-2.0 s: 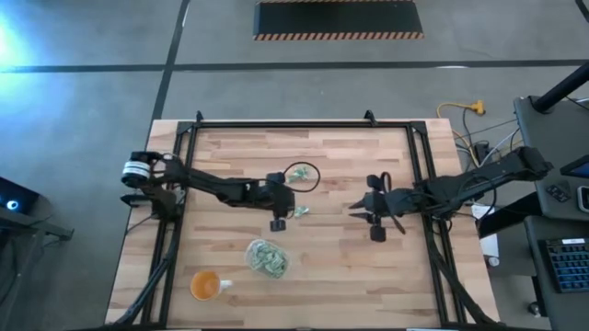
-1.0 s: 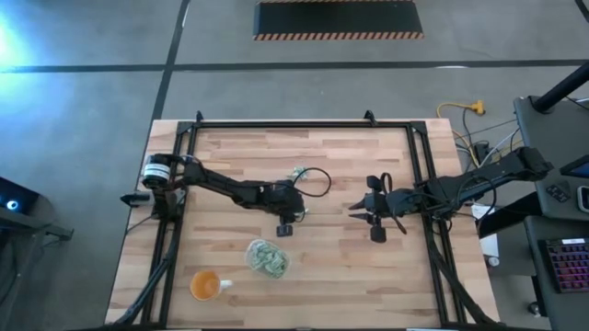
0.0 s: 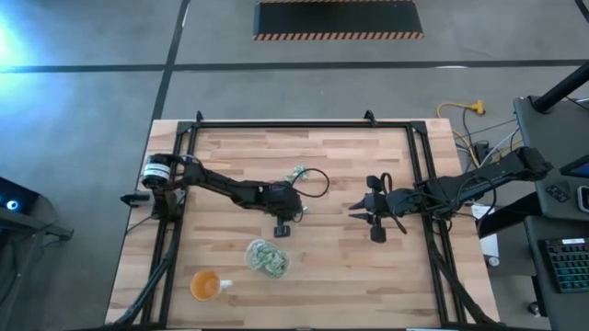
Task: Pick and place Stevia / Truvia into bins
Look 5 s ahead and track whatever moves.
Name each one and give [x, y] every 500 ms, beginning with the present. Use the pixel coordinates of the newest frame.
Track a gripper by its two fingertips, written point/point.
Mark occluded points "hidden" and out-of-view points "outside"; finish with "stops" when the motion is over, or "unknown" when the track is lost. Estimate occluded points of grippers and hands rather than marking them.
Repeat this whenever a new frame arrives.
green sweetener packet: [301, 211] [295, 222] [289, 233] [278, 252] [273, 260] stops
robot's left gripper: [296, 214]/[296, 214] [297, 210]/[297, 210] [287, 230]/[287, 230] [267, 262]/[267, 262] [263, 259]/[263, 260] [266, 254]/[263, 261] [283, 218]/[282, 226] [289, 174]/[291, 181] [286, 162]/[288, 167] [290, 166]/[292, 172] [288, 171]/[289, 177]

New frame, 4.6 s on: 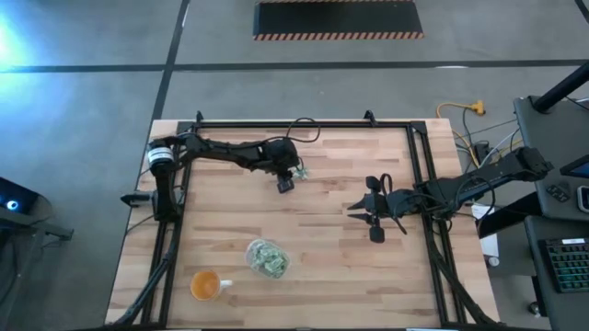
green sweetener packet: [293, 177] [293, 177] [293, 177] [294, 177] [284, 208] [273, 240] [266, 251] [265, 252] stops
robot's left gripper: [290, 166]/[292, 172] [288, 173]/[289, 178] [288, 176]/[289, 181] [288, 177]/[288, 177] [282, 198]/[282, 198] [272, 243]/[272, 243] [263, 250]/[263, 250] [261, 251]/[261, 251] [263, 254]/[263, 254] [262, 254]/[262, 254] [264, 248]/[262, 253]

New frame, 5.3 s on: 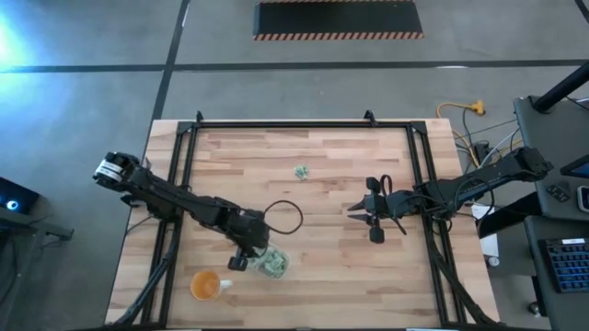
green sweetener packet: [302, 174] [302, 174] [302, 174] [302, 174] [302, 174] [302, 174] hidden hidden hidden hidden [287, 236]
robot's left gripper: [261, 249]/[259, 255] [270, 252]/[268, 257] [268, 251]/[266, 255] [271, 247]/[270, 252] [265, 201]/[266, 206] [261, 200]/[262, 205] stops
robot's right gripper: [348, 215]/[348, 211] [348, 215]/[348, 211] [348, 215]/[348, 211] [347, 214]/[346, 210] [319, 194]/[320, 190] [303, 179]/[305, 175] [295, 178]/[299, 168] [299, 173]/[304, 165] [303, 177]/[306, 171] [305, 178]/[305, 177] [294, 223]/[294, 223]

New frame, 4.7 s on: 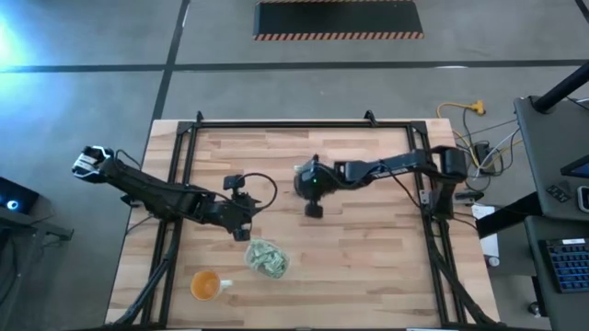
green sweetener packet: hidden [287, 236] [277, 267] stops
robot's left gripper: [260, 202]/[261, 207] [259, 201]/[260, 206] [250, 197]/[251, 202] stops
robot's right gripper: [300, 192]/[300, 192] [290, 235]/[289, 235] [283, 267]/[283, 267] [274, 262]/[273, 261] [279, 247]/[275, 236] [290, 199]/[290, 191] [296, 174]/[296, 168] [297, 170]/[298, 164] [302, 170]/[304, 162] [306, 173]/[307, 168] [306, 170]/[306, 170]

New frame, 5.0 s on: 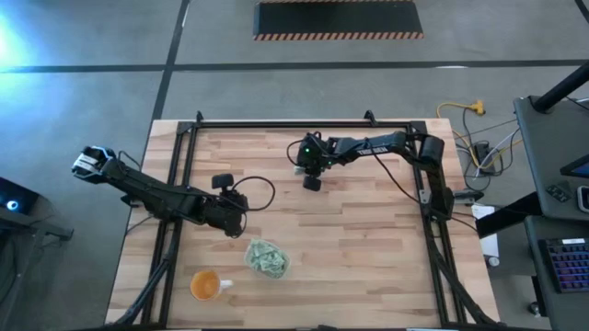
green sweetener packet: [300, 170] [295, 179] [288, 210] [275, 243] [266, 251] stops
robot's left gripper: [246, 197]/[247, 202] [246, 198]/[247, 203] [246, 198]/[247, 203] [246, 198]/[247, 203] [246, 198]/[246, 203] [246, 198]/[246, 203] [245, 199]/[246, 204] [245, 199]/[246, 204] [249, 187]/[250, 192] [240, 187]/[241, 192] [235, 194]/[235, 200]
robot's right gripper: [306, 170]/[306, 170] [301, 178]/[301, 178] [294, 205]/[294, 205] [281, 239]/[281, 239] [270, 248]/[270, 248] [262, 251]/[262, 251] [265, 260]/[264, 258] [265, 262]/[261, 252] [295, 246]/[291, 236] [321, 216]/[320, 205] [364, 198]/[363, 188]

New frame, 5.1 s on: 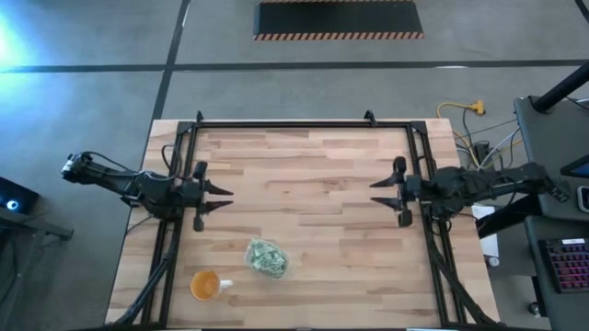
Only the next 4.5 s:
robot's left gripper: [233, 194]/[233, 199] [221, 191]/[221, 196] [220, 195]/[220, 200] [221, 192]/[221, 198] [226, 192]/[226, 198] [229, 191]/[229, 196] [231, 189]/[231, 194] [232, 185]/[232, 190] stops
robot's right gripper: [369, 198]/[368, 187] [379, 198]/[378, 189] [375, 207]/[373, 198] [372, 197]/[371, 189] stops

